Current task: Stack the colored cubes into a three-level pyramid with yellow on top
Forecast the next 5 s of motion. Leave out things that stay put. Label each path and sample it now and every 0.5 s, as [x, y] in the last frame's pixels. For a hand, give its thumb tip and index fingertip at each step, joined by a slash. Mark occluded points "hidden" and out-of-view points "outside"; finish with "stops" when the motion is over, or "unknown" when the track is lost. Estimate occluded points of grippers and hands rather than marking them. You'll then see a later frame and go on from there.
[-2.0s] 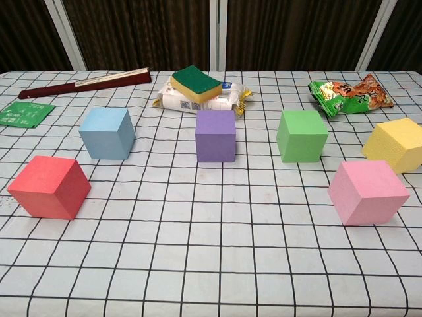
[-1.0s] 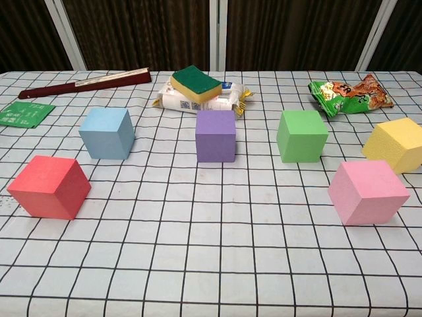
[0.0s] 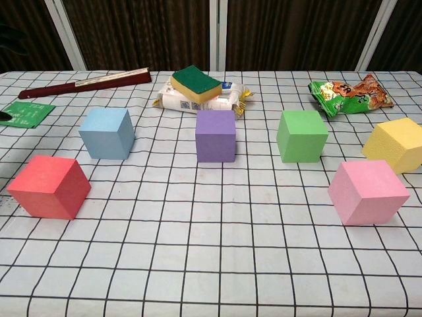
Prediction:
light blue cube: [107, 133] [107, 133] [108, 132] [110, 128] [130, 125] [159, 133] [169, 133] [172, 134] [174, 136] stops
left robot hand: [11, 118]/[28, 54] [71, 138]/[83, 84] [95, 148]/[108, 102] [104, 141]/[110, 101] [128, 136]/[128, 99] [160, 145]/[156, 108] [171, 145]/[166, 108] [173, 146]/[168, 110] [176, 149]/[171, 111] [179, 150]/[174, 111] [172, 152]/[172, 108]

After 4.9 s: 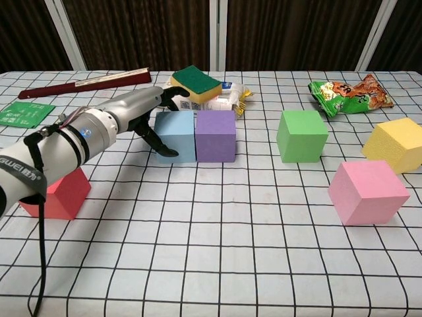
green cube: [301, 136] [301, 136] [301, 136] [301, 136] [301, 136] [301, 136] [288, 124] [268, 131] [260, 132] [253, 132] [250, 132]
left robot hand: [178, 155]/[177, 111] [146, 142]/[153, 94] outside outside outside outside outside outside outside outside outside
right robot hand: outside outside outside [382, 105]/[361, 39] [332, 136]/[311, 78] [307, 147]/[293, 108] [290, 133]/[285, 98] [270, 140]/[264, 105] [260, 141]/[255, 106] [252, 141]/[248, 106] [249, 141]/[245, 106]

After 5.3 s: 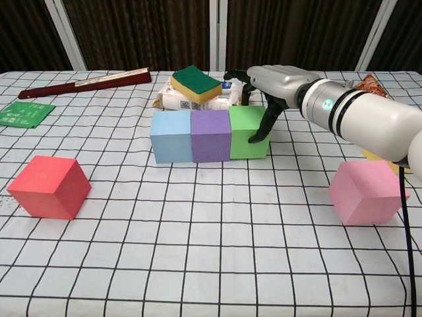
left robot hand: outside outside outside outside outside outside outside outside [0, 192]/[24, 141] [16, 197]/[46, 147] [34, 197]/[65, 148]
right robot hand: [249, 141]/[245, 106] [247, 144]/[243, 109] [247, 145]/[243, 111] [247, 144]/[243, 110] [243, 144]/[240, 110] [244, 150]/[233, 109] [258, 117]/[243, 63] [325, 66]/[316, 14] [398, 42]/[399, 0] outside outside

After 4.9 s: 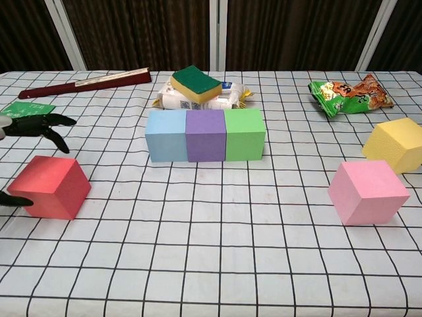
red cube: [51, 188] [54, 164] [81, 88] [144, 85] [165, 98] [165, 102] stops
left robot hand: [33, 203]/[68, 153] [39, 172]/[55, 132] [73, 91]/[76, 56] [142, 87]/[140, 54] [163, 100]/[161, 68] [163, 104]/[165, 73] [110, 87]/[116, 44] [16, 98]/[25, 42] outside outside outside
right robot hand: outside outside outside outside outside outside outside outside [269, 73]/[257, 9] [202, 106]/[187, 47] [189, 107]/[181, 52]

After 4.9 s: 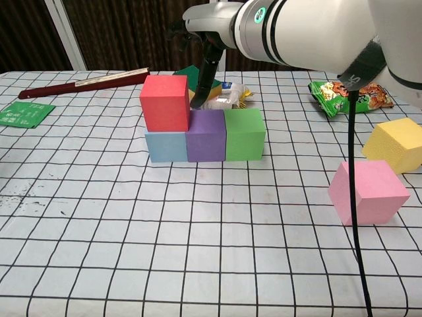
red cube: [166, 103] [166, 103] [165, 101] [165, 91] [174, 92] [184, 98] [184, 103] [183, 104] [182, 105] stops
right robot hand: [192, 106]/[182, 50] [176, 110]/[175, 63] [163, 110]/[163, 74] [160, 96]/[163, 63] [170, 95]/[171, 62] [180, 102]/[180, 70] [180, 107]/[180, 74] [179, 108]/[179, 76] [178, 109]/[178, 77] [177, 107]/[175, 75] [178, 105]/[174, 70]

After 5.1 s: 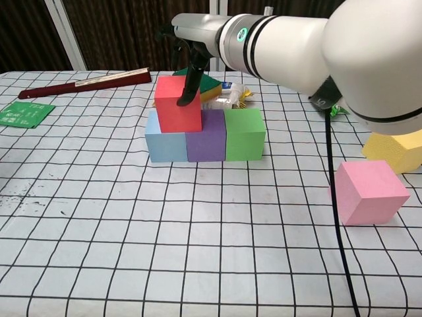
right robot hand: [178, 104]/[174, 69] [189, 90]/[182, 48] [187, 105]/[181, 68] [185, 106]/[184, 75] [185, 104]/[185, 76] [186, 104]/[186, 76] [184, 104]/[186, 76] [185, 106]/[186, 77] [183, 106]/[185, 78] [184, 107]/[185, 77] [186, 111]/[181, 69]

